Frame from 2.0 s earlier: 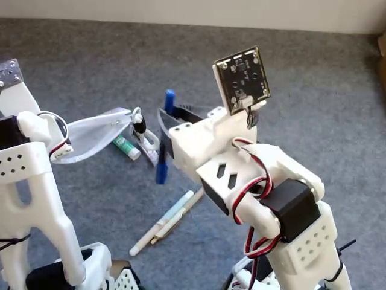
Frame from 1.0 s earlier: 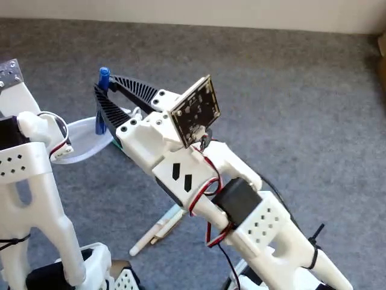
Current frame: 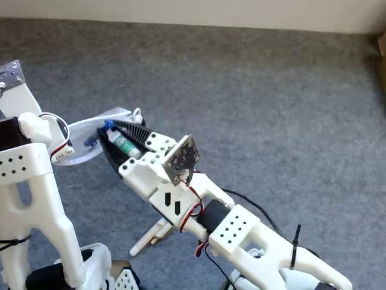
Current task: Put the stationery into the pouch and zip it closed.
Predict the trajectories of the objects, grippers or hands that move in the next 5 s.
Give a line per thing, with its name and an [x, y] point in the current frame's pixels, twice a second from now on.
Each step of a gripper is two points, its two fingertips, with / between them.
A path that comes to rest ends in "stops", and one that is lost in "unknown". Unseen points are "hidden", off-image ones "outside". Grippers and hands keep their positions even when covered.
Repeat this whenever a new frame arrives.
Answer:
blue marker: [98, 135] [83, 138] [74, 140] stops
right gripper: [98, 129]/[113, 121] [101, 132]/[116, 119] [107, 130]/[124, 113] [123, 132]/[140, 118] [144, 142]/[162, 131] [159, 151]/[176, 141] [168, 160]/[185, 154] [176, 171]/[194, 167] [185, 180]/[203, 179] [194, 183]/[211, 187] [195, 184]/[211, 190]

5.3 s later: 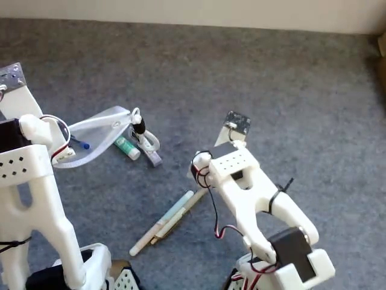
cream pen: [179, 215] [179, 215] [179, 215] [179, 215] [180, 217] [177, 213] [184, 219] [185, 216] [186, 214] [187, 212] [185, 201]
right gripper: [195, 185]/[211, 192] [195, 185]/[210, 192] [195, 185]/[210, 192] [191, 188]/[207, 193] [195, 186]/[206, 191] [192, 183]/[201, 187] [197, 184]/[206, 188] [198, 181]/[208, 184] [199, 177]/[209, 180] [200, 174]/[211, 178] [199, 166]/[210, 170]

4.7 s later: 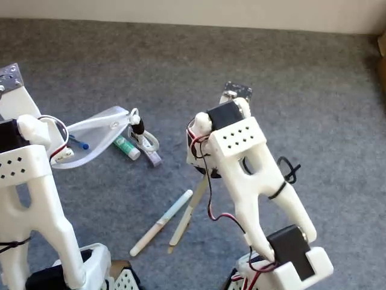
blue marker: [72, 141] [72, 141] [72, 141] [72, 141] [72, 141] [72, 141] [72, 141] [74, 141] [73, 141] [77, 138] [80, 137]
cream pen: [188, 212] [183, 194] [177, 172] [169, 145] [162, 118] [148, 112] [129, 119] [121, 129] [108, 137] hidden hidden
right gripper: [201, 173]/[211, 177] [198, 161]/[209, 165] [196, 142]/[207, 146] [194, 116]/[205, 118] [191, 89]/[204, 90] [177, 82]/[190, 82] [155, 87]/[168, 87] [145, 103]/[157, 101] [124, 118]/[136, 114] [116, 131]/[131, 123] [126, 145]/[145, 135]

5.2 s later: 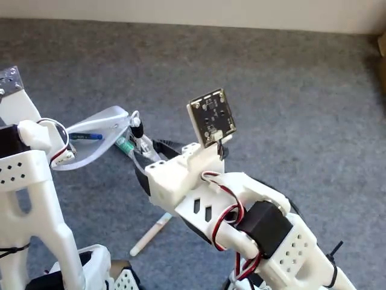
pastel blue and pink pen: [161, 223] [161, 223] [161, 223] [161, 223] [161, 223] [161, 223] [161, 223] [161, 223] [161, 223] [163, 226] [166, 230]
right gripper: [132, 152]/[153, 141] [155, 184]/[174, 176] [163, 197]/[182, 191] [166, 201]/[185, 198] [173, 200]/[190, 200] [174, 198]/[192, 201] [177, 197]/[193, 200] [178, 196]/[194, 199] [177, 194]/[193, 198] [178, 194]/[191, 198] [178, 194]/[190, 198]

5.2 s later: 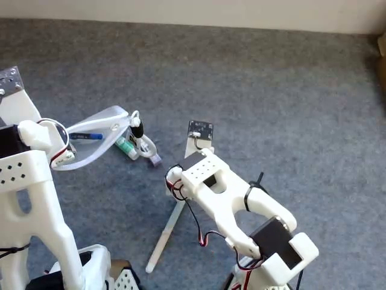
pastel blue and pink pen: [167, 232] [162, 221] [165, 203] [168, 188] [168, 181] [163, 175] [157, 169] [150, 163] [144, 146] [141, 128] [135, 127]
right gripper: [179, 195]/[189, 198] [171, 183]/[182, 187] [176, 168]/[187, 172] [180, 156]/[191, 158] [182, 151]/[194, 153] [182, 145]/[194, 147] [178, 141]/[189, 142] [175, 137]/[185, 136] [171, 123]/[181, 120] [170, 105]/[180, 100] [164, 101]/[174, 96]

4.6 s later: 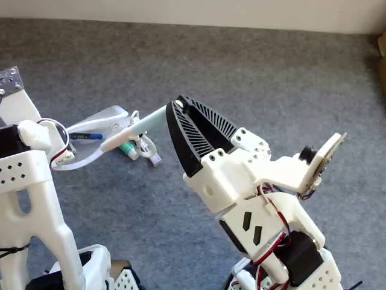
blue marker: [80, 137] [79, 137] [79, 136] [79, 136] [78, 135] [78, 134] [77, 134] [61, 132] [51, 131] stops
pastel blue and pink pen: [141, 126] [134, 127] [123, 128] [111, 130] [98, 131] [79, 140] [77, 141] [55, 142] [44, 143] stops
translucent zipper pouch: [88, 140] [88, 140] [88, 139] [88, 139] [88, 139] [87, 138] [87, 138] [60, 136] [48, 136] stops
left gripper: [58, 154]/[64, 151] [58, 154]/[64, 151] [58, 154]/[64, 151] [58, 154]/[64, 151] [58, 155]/[64, 152] [59, 155]/[65, 152] [59, 155]/[65, 152] [34, 155]/[40, 151] [24, 156]/[30, 152] stops
right gripper: [171, 101]/[181, 97] [162, 101]/[172, 95] [146, 102]/[156, 96] [124, 104]/[133, 98] [102, 107]/[111, 100] [99, 111]/[113, 98] [100, 114]/[115, 97] [108, 134]/[122, 120] [113, 144]/[128, 130] [117, 147]/[132, 135] [120, 148]/[134, 138]

